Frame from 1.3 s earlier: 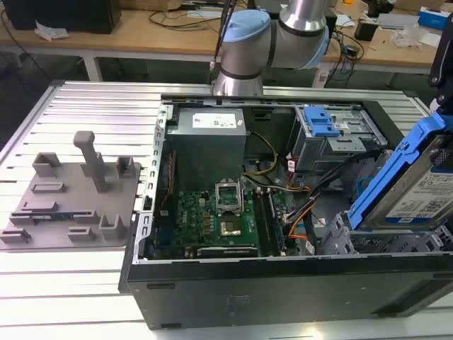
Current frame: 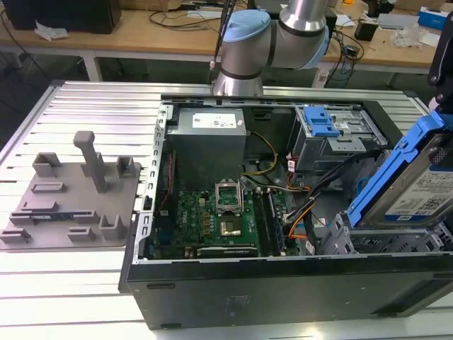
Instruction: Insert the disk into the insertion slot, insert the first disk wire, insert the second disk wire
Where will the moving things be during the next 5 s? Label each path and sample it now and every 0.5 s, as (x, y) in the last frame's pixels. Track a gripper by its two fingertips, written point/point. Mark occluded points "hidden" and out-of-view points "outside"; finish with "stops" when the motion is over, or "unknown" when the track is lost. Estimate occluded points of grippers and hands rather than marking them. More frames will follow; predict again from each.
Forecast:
hard disk in blue caddy: (427, 177) (428, 176) (429, 175) (430, 174) (431, 173) (428, 168) (425, 165) (424, 164) (421, 165) (419, 167) (418, 169)
gripper: (429, 143)/(445, 163) (430, 140)/(445, 160) (433, 139)/(448, 160) (433, 139)/(448, 160) (432, 139)/(447, 159) (428, 134)/(442, 153) (425, 131)/(439, 150) (423, 130)/(436, 149) (420, 132)/(434, 150) (418, 133)/(431, 152) (415, 137)/(428, 155)

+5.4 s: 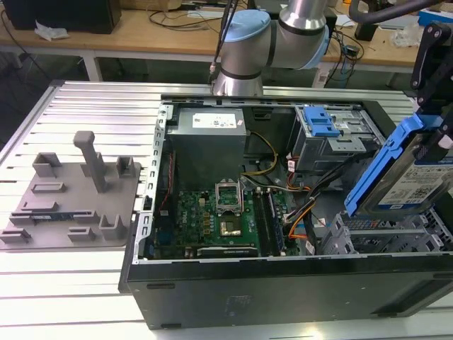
hard disk in blue caddy: (417, 171) (417, 172) (417, 174) (416, 175) (414, 177) (414, 179) (413, 181) (411, 185) (408, 188) (406, 192) (404, 195)
gripper: (414, 139)/(427, 157) (414, 140)/(427, 158) (414, 141)/(428, 160) (414, 143)/(427, 161) (413, 146)/(426, 164) (412, 148)/(425, 167) (412, 151)/(424, 169) (410, 154)/(423, 172) (408, 158)/(421, 176) (406, 162)/(417, 180) (402, 167)/(413, 185)

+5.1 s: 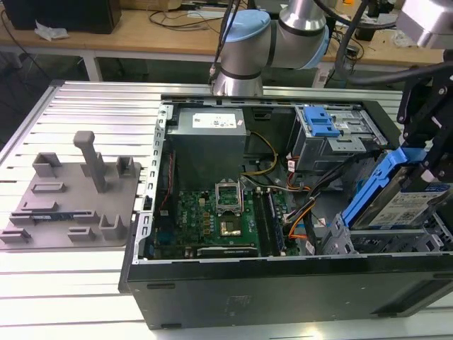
hard disk in blue caddy: (404, 195) (401, 200) (392, 212) (368, 241) stops
gripper: (401, 168)/(412, 186) (397, 173)/(408, 192) (393, 179)/(403, 197) (390, 176)/(405, 202) (390, 176)/(406, 203) (390, 176)/(406, 203) (390, 176)/(406, 203) (386, 170)/(402, 195) (381, 163)/(398, 184) (386, 169)/(406, 189) (389, 172)/(406, 192)

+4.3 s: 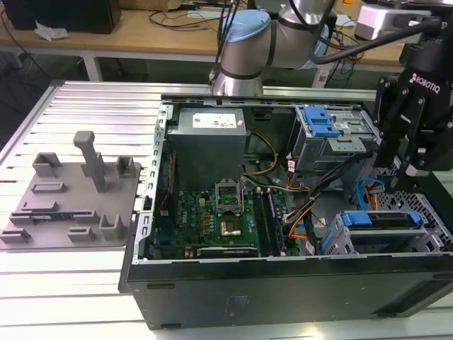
gripper: (384, 167)/(402, 187) (390, 171)/(409, 191) (383, 168)/(400, 187) (376, 152)/(391, 168) (391, 150)/(407, 166) (400, 153)/(416, 169) (397, 157)/(410, 172) (394, 153)/(408, 165) (392, 158)/(405, 170) (390, 161)/(404, 172) (390, 164)/(404, 175)

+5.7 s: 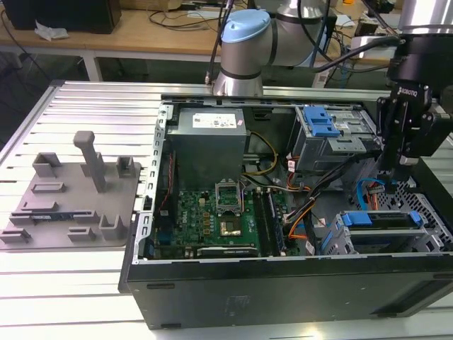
gripper: (389, 169)/(400, 178) (387, 170)/(398, 179) (385, 172)/(396, 180) (385, 175)/(397, 183) (386, 176)/(394, 181) (385, 175)/(393, 180) stops

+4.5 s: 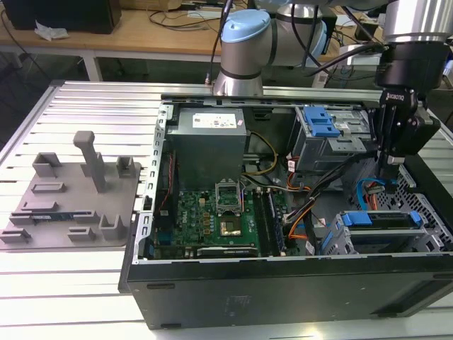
gripper: (386, 176)/(388, 178) (388, 176)/(390, 178) (385, 176)/(387, 178) (388, 177)/(390, 179) (392, 179)/(394, 181) (395, 184)/(397, 187) (398, 190)/(400, 193) (399, 192)/(402, 195) (400, 194)/(402, 197) (402, 197)/(404, 201) (402, 197)/(404, 201)

